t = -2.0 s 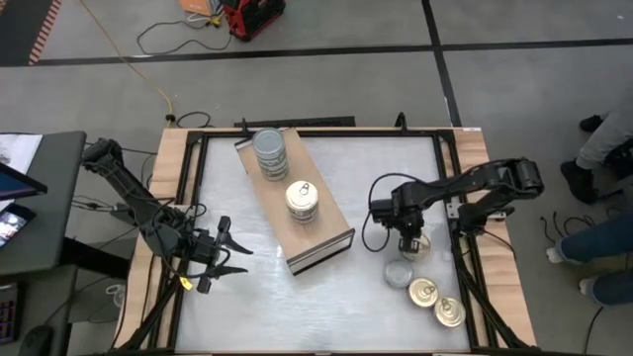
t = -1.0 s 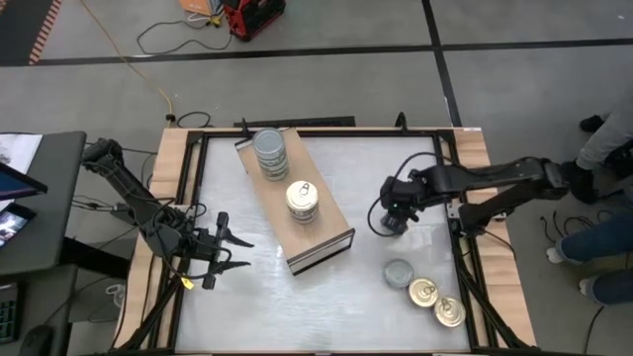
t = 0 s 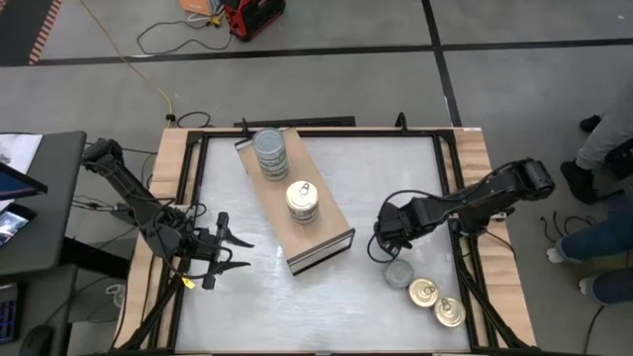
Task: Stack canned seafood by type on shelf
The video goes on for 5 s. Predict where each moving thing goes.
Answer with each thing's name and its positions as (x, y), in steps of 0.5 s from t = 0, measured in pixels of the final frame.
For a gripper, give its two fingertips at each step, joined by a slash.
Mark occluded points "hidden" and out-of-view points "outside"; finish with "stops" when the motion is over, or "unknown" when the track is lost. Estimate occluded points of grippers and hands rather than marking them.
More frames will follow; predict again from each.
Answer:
gold-lidded can with blue label: hidden hidden (363, 201) (332, 197) (304, 195) (301, 191) stops
robot's left gripper: (253, 248)/(251, 263) (253, 248)/(251, 263) (254, 239)/(253, 254) (254, 231)/(254, 246) (255, 231)/(255, 249) (255, 232)/(255, 250) (256, 235)/(254, 253) (256, 236)/(254, 254) (255, 234)/(253, 253) (259, 226)/(258, 244) (262, 222)/(261, 240)
robot's right gripper: (392, 234)/(402, 220) (394, 233)/(401, 222) (375, 208)/(381, 194) (335, 203)/(340, 187) (310, 198)/(311, 184) (308, 191)/(308, 177) (307, 196)/(307, 179) (309, 190)/(306, 175) (315, 186)/(309, 173) stops

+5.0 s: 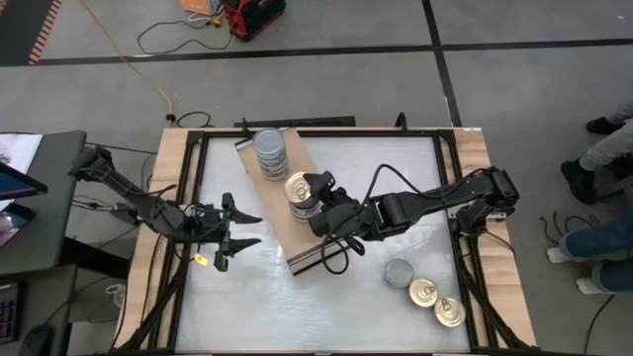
silver can: (399, 273) (399, 273) (399, 273) (399, 273) (399, 273) (399, 273) (399, 273) (400, 269) (400, 257) (400, 257) hidden
robot's left gripper: (262, 222)/(261, 240) (262, 219)/(261, 237) (262, 219)/(261, 237) (262, 220)/(260, 238) (259, 245)/(253, 264) (249, 277)/(236, 293) (246, 281)/(233, 297) (248, 278)/(235, 295) (249, 277)/(237, 294) (253, 268)/(243, 286) (254, 267)/(244, 285)
robot's right gripper: (314, 185)/(305, 172) (320, 183)/(310, 172) (320, 184)/(310, 173) (323, 187)/(313, 175) (343, 202)/(346, 181) (385, 254)/(387, 233) (396, 265)/(397, 252) (400, 256)/(401, 253) (403, 224)/(403, 221) (392, 249)/(395, 236) (398, 262)/(400, 241)

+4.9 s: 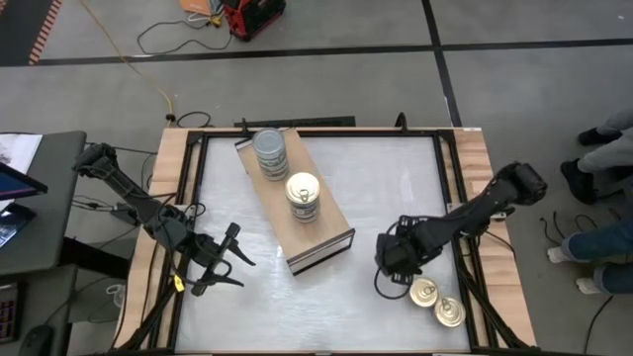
silver can: hidden hidden hidden (374, 171) (334, 137) (306, 137) (280, 138) (274, 143) (274, 143) (272, 141) (269, 138)
robot's left gripper: (254, 267)/(244, 285) (254, 267)/(244, 285) (256, 242)/(251, 261) (247, 220)/(242, 239) (235, 167)/(240, 183) (235, 160)/(241, 176) (244, 147)/(252, 164) (261, 143)/(267, 160) (267, 141)/(271, 151) (261, 139)/(265, 149) (257, 128)/(259, 138)
robot's right gripper: (396, 262)/(400, 241) (397, 260)/(400, 242) (402, 231)/(404, 222) (380, 177)/(384, 167) (338, 138)/(341, 127) (314, 136)/(315, 125) (288, 142)/(288, 130) (286, 147)/(285, 135) (285, 149)/(283, 137) (289, 157)/(289, 134) (330, 154)/(337, 124)

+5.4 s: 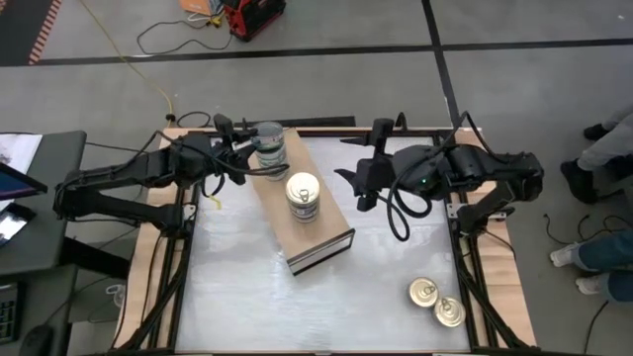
robot's left gripper: (259, 133)/(261, 143) (259, 137)/(260, 149) (254, 132)/(255, 146) (254, 130)/(254, 144) (253, 125)/(253, 139) (257, 123)/(255, 135) (256, 125)/(253, 135) (254, 126)/(251, 136) (254, 128)/(249, 138) (249, 123)/(246, 134) (253, 188)/(251, 204)
robot's right gripper: (335, 167)/(341, 138) (335, 167)/(341, 138) (331, 170)/(338, 141) (329, 173)/(335, 144) (328, 177)/(332, 147) (327, 179)/(331, 149) (326, 180)/(330, 150) (324, 179)/(329, 149) (323, 180)/(328, 150) (327, 182)/(332, 153) (359, 220)/(362, 195)

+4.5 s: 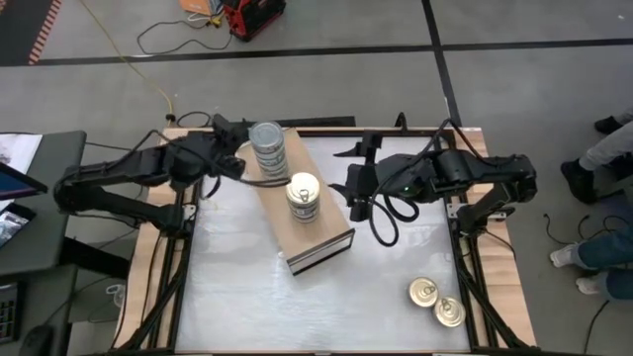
robot's left gripper: (249, 123)/(246, 134) (253, 188)/(251, 204) (252, 259)/(241, 275) (252, 279)/(240, 296) (250, 281)/(240, 298) (251, 278)/(242, 295) (253, 272)/(245, 290) (255, 266)/(248, 285) (255, 266)/(248, 285) (256, 260)/(251, 279) (259, 261)/(254, 280)
robot's right gripper: (327, 182)/(332, 153) (359, 220)/(362, 195) (403, 265)/(406, 248) (420, 273)/(421, 263) (423, 276)/(423, 269) (416, 252)/(416, 251) (405, 252)/(406, 244) (412, 280)/(415, 254) (427, 284)/(426, 259) (430, 274)/(428, 260) (391, 240)/(392, 224)

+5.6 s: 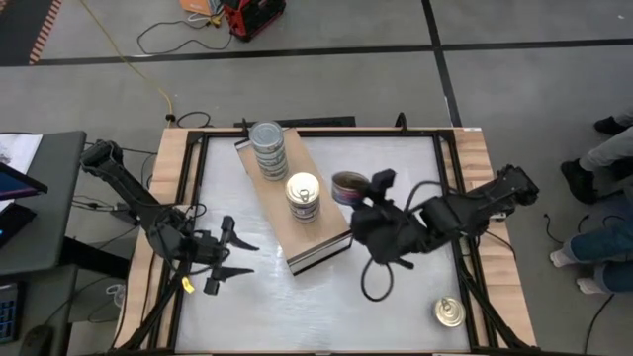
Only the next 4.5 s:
gold-lidded can with pink and blue label: (350, 188) (324, 184) (302, 178) (302, 185) (304, 189) (304, 185) stops
robot's left gripper: (258, 252)/(254, 271) (257, 243)/(254, 262) (255, 239)/(252, 259) (255, 241)/(252, 260) (256, 242)/(253, 261) (256, 242)/(253, 260) (256, 242)/(253, 260) (256, 244)/(252, 263) (253, 258)/(245, 277) (252, 249)/(247, 269)
robot's right gripper: (349, 195)/(352, 181) (313, 194)/(315, 178) (301, 185)/(301, 171) (302, 194)/(301, 176) (306, 201)/(306, 176) (307, 198)/(310, 173) (309, 201)/(311, 175) (312, 201)/(313, 176) (360, 236)/(363, 210) (421, 273)/(426, 254)

